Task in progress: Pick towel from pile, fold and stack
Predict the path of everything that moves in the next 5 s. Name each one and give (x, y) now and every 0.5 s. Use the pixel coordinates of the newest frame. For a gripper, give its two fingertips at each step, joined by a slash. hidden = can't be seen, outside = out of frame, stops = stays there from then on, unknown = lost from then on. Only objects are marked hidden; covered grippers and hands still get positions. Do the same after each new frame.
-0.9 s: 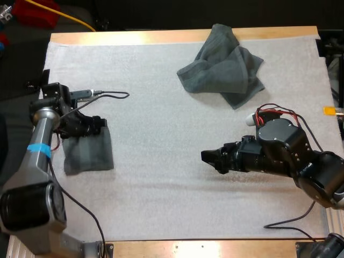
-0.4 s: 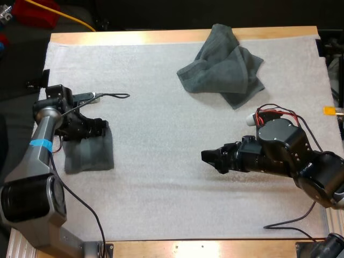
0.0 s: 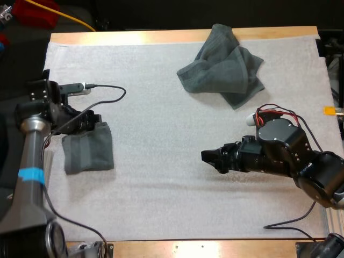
robot's left gripper: (73, 121)/(97, 114) (67, 142)/(92, 134) (77, 158)/(101, 150) (83, 158)/(105, 151) (79, 140)/(102, 132) (81, 152)/(105, 146) (101, 172)/(124, 177) (107, 174)/(130, 183) (110, 174)/(132, 184) (102, 172)/(127, 179) (86, 167)/(114, 172)
robot's right gripper: (203, 154)/(223, 139) (202, 156)/(222, 141) (201, 157)/(221, 142) (201, 157)/(221, 142) (201, 157)/(221, 142) (201, 158)/(220, 143) (202, 160)/(221, 145) (205, 161)/(225, 146) (236, 148)/(262, 136) (280, 134)/(310, 126) (322, 139)/outside

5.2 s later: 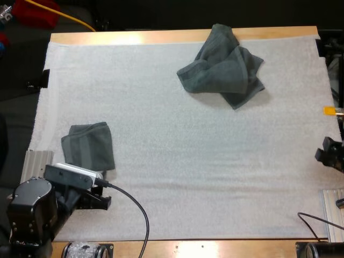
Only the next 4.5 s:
robot's left gripper: (75, 166)/(105, 169) (64, 165)/(97, 168) (52, 206)/(87, 213) (57, 231)/(90, 240) (59, 221)/(92, 230) (78, 190)/(108, 197) (83, 184)/(112, 191) stops
robot's right gripper: (328, 143)/outside (332, 168)/outside (339, 181)/outside (343, 203)/outside (339, 195)/outside (323, 181)/outside (314, 185)/outside stops

